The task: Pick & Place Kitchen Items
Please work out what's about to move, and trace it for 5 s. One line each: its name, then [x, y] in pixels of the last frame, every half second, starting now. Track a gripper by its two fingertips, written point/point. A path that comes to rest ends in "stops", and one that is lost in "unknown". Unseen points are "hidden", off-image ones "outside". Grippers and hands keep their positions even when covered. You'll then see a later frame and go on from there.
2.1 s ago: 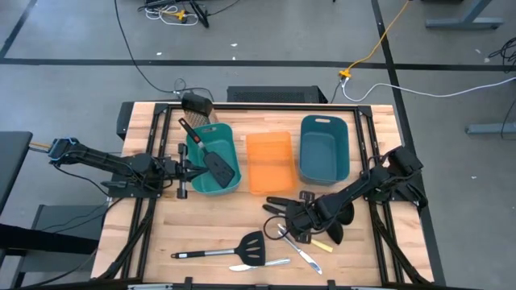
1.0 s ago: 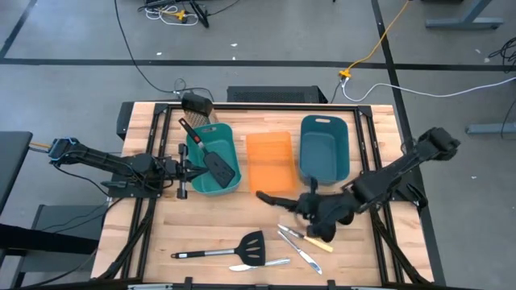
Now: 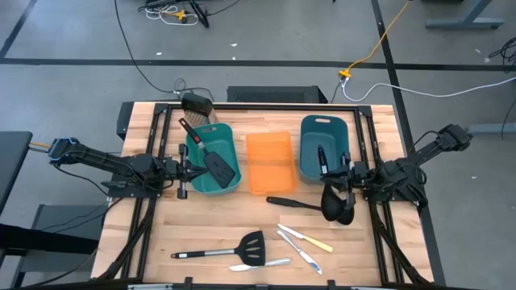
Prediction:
black ladle: [329, 187] [331, 184] [332, 167] [332, 147] [328, 132] [319, 135] [320, 140] [321, 143] [322, 145] stops
robot's right gripper: [321, 178]/[321, 176] [325, 175]/[324, 173] [343, 135]/[344, 133] [347, 116]/[349, 114] [317, 122]/[318, 120] [310, 126]/[311, 124] [312, 130]/[313, 128] [312, 134]/[313, 133] [313, 135]/[314, 134] [311, 136]/[316, 131] [309, 131]/[316, 123]

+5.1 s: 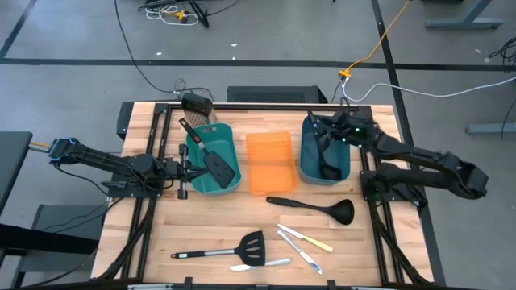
robot's right gripper: [311, 127]/[317, 119] [353, 125]/[353, 124] [356, 147]/[356, 147] [333, 157]/[333, 157] [326, 174]/[326, 173] [315, 192]/[315, 192] [312, 215]/[312, 215] [319, 240]/[320, 233] [315, 250]/[319, 240] [316, 250]/[318, 242] [315, 246]/[316, 240]

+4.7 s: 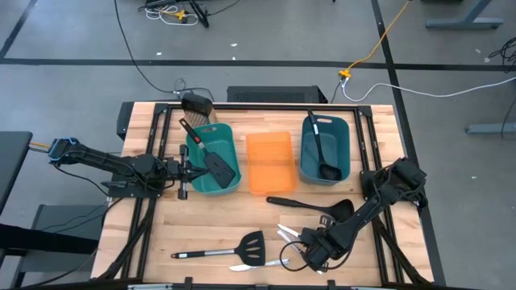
yellow-handled knife: [306, 238] [306, 240] [303, 235] [297, 229] [291, 217] [287, 198] [279, 179] [272, 159] [265, 152] [266, 156] [269, 158]
robot's right gripper: [316, 249]/[318, 241] [316, 245]/[317, 241] [313, 239]/[314, 235] [309, 237]/[309, 233] [299, 218]/[299, 214] [288, 201]/[289, 198] [277, 170]/[278, 166] [277, 165]/[278, 162] [271, 162]/[273, 160] [269, 164]/[271, 162] [274, 170]/[276, 168]

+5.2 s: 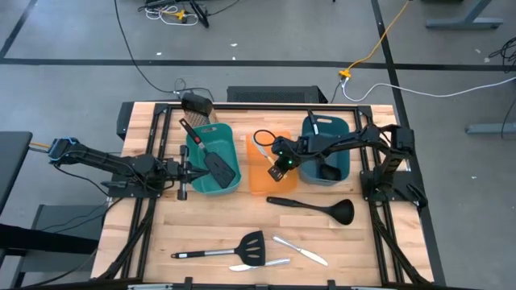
robot's right gripper: [275, 168]/[277, 166] [274, 166]/[276, 164] [275, 163]/[277, 160] [278, 164]/[279, 162] [280, 164]/[282, 162] [280, 165]/[282, 162] [278, 169]/[279, 166] [276, 171]/[279, 166] [279, 155]/[282, 150] [283, 142]/[283, 142] [316, 160]/[316, 160]

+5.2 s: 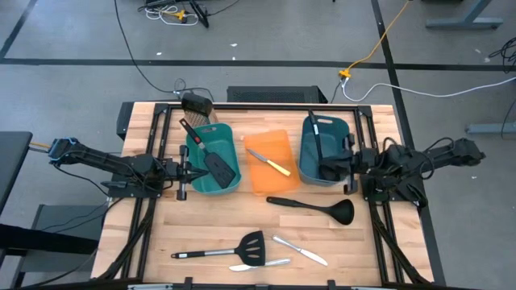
slotted turner with steel shaft: [224, 251] [224, 251] [224, 251] [224, 251] [224, 251] [224, 251] [224, 251] [224, 251] [224, 251] [224, 250] [224, 236]
robot's left gripper: [209, 172]/[209, 173] [209, 172]/[209, 173] [207, 172]/[207, 172] [221, 185]/[221, 185] [225, 225]/[224, 230] [211, 237]/[208, 250] [198, 243]/[197, 257] [200, 246]/[198, 259] [200, 246]/[199, 252] [198, 245]/[197, 250] [208, 231]/[207, 236]

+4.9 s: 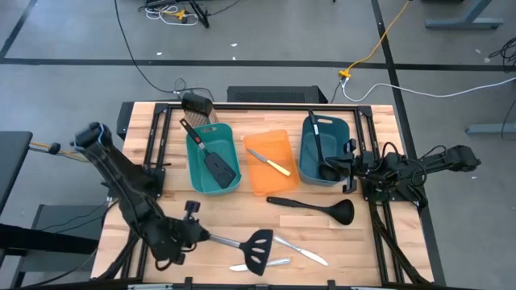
slotted turner with steel shaft: [228, 242] [207, 208] [186, 172] [176, 139] [183, 112] [198, 102] [196, 114] [193, 126] [198, 136] [203, 147] [207, 158]
robot's left gripper: [207, 234]/[206, 240] [202, 201]/[201, 206] [196, 185]/[195, 190] [180, 140]/[182, 145] [173, 111]/[177, 116] [169, 102]/[170, 107] [159, 105]/[160, 110] [167, 115]/[166, 119] [180, 127]/[177, 130] [179, 134]/[176, 137] [188, 137]/[184, 140]

